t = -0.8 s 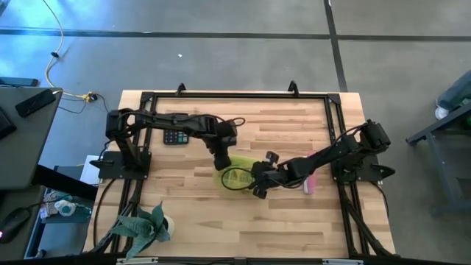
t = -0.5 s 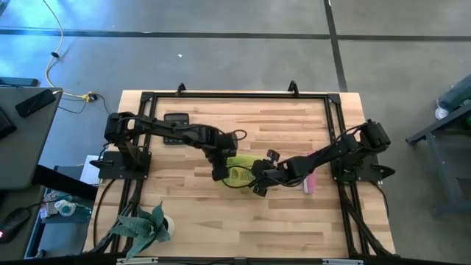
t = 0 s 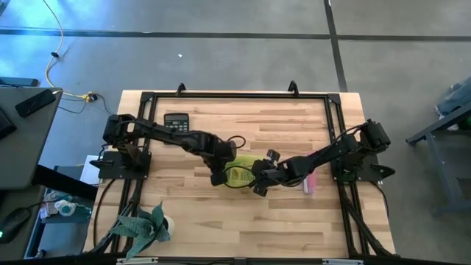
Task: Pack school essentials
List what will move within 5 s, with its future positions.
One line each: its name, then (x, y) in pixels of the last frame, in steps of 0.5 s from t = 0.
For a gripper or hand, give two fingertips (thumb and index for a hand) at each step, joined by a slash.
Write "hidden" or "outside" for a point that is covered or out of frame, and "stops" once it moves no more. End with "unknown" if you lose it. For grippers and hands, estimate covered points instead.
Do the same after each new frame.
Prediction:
robot's left gripper: (221, 170)/(221, 170) (221, 172)/(221, 172) (223, 168)/(223, 168) (218, 153)/(218, 153) (193, 158)/(193, 158) (190, 169)/(190, 169) (189, 164)/(189, 164) (189, 154)/(189, 154) stops
robot's right gripper: (254, 173)/(256, 167) (254, 172)/(256, 166) (256, 171)/(258, 165) (269, 157)/(271, 150) (287, 158)/(289, 152) (290, 159)/(291, 153) (289, 154)/(291, 149) (296, 138)/(298, 133) stops

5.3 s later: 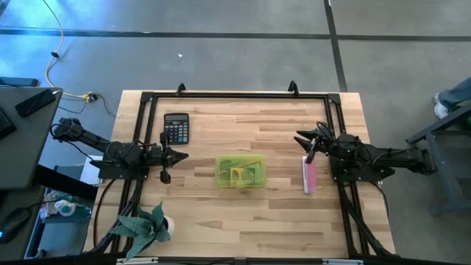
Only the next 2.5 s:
human hand: outside outside outside (0, 249)/(4, 237) (0, 225)/(9, 213) (0, 229)/(6, 218)
robot's left gripper: (189, 156)/(189, 156) (184, 147)/(184, 147) (180, 143)/(180, 143) stops

